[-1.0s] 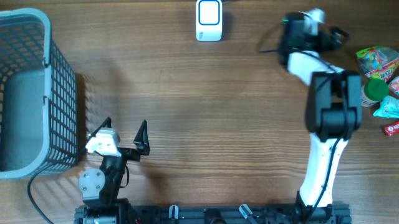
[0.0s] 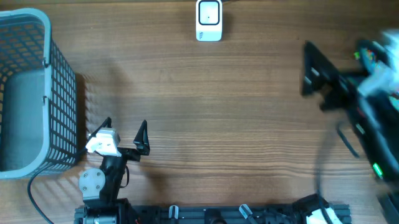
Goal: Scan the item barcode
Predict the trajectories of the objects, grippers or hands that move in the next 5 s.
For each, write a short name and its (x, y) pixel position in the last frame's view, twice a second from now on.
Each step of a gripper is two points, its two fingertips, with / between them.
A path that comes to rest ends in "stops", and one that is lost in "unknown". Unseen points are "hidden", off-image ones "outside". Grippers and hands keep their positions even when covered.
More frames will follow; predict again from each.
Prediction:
robot's right gripper: (309, 46)/(361, 42) (331, 79)/(385, 72) (340, 104)/(391, 96) (320, 102)/(359, 100) (300, 107)/(334, 108) (288, 113)/(321, 112) stops

